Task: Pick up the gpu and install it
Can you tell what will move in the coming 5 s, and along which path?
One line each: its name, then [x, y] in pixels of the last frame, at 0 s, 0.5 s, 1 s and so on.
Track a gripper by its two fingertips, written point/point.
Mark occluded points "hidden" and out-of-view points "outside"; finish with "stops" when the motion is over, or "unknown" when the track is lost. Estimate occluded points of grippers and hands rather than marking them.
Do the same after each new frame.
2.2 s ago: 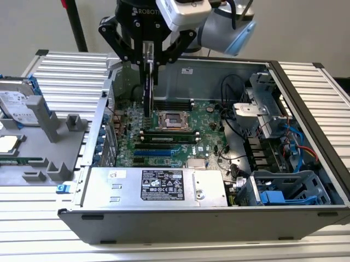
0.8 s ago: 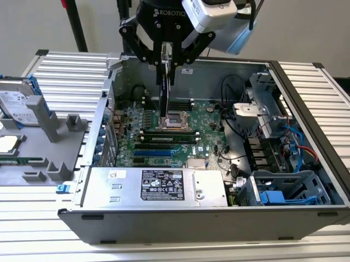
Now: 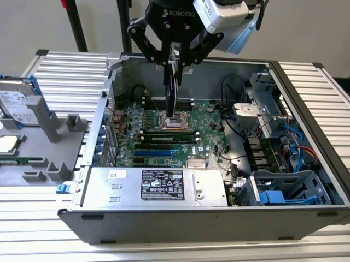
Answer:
graphics card with black cooler: [172, 83] [177, 83] [182, 83] [186, 83] [190, 83] stops
gripper: [170, 96]/[170, 96] [174, 96]/[174, 96] [178, 96]/[178, 96] [183, 96]/[183, 96] [187, 96]/[187, 96] stops

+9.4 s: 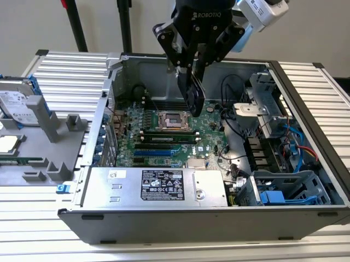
graphics card with black cooler: [188, 80] [188, 79] [187, 79] [186, 79] [186, 78] [185, 78] [184, 78] [183, 78] stops

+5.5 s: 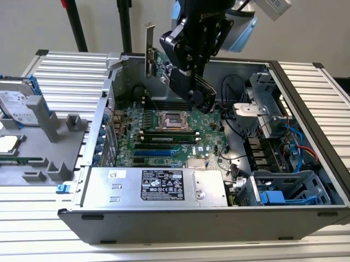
graphics card with black cooler: [180, 78] [180, 78] [179, 79] [179, 79] [178, 79] [177, 80] [177, 80] [176, 80] stops

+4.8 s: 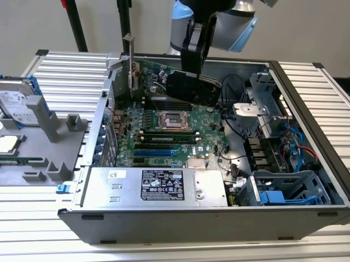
graphics card with black cooler: [174, 81] [174, 82] [174, 83] [173, 83] [173, 83] [173, 84] [173, 86] [173, 87] [174, 89] [175, 91] [176, 92]
gripper: [188, 96]/[188, 96] [188, 96]/[188, 96] [188, 96]/[188, 96] [188, 96]/[188, 96] [188, 96]/[188, 96] [188, 97]/[188, 97] [188, 98]/[188, 98] [188, 99]/[188, 99] [188, 100]/[188, 100] [189, 101]/[189, 101] [190, 103]/[190, 103]

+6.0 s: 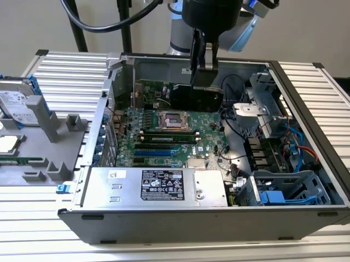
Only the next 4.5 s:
graphics card with black cooler: [177, 96] [177, 97] [177, 98] [177, 98] [177, 98] [177, 99] [177, 100] [177, 101] stops
gripper: [192, 105]/[192, 105] [191, 106]/[191, 106] [191, 107]/[191, 107] [191, 108]/[191, 108] [191, 108]/[191, 108] [191, 109]/[191, 109] [191, 110]/[191, 110] stops

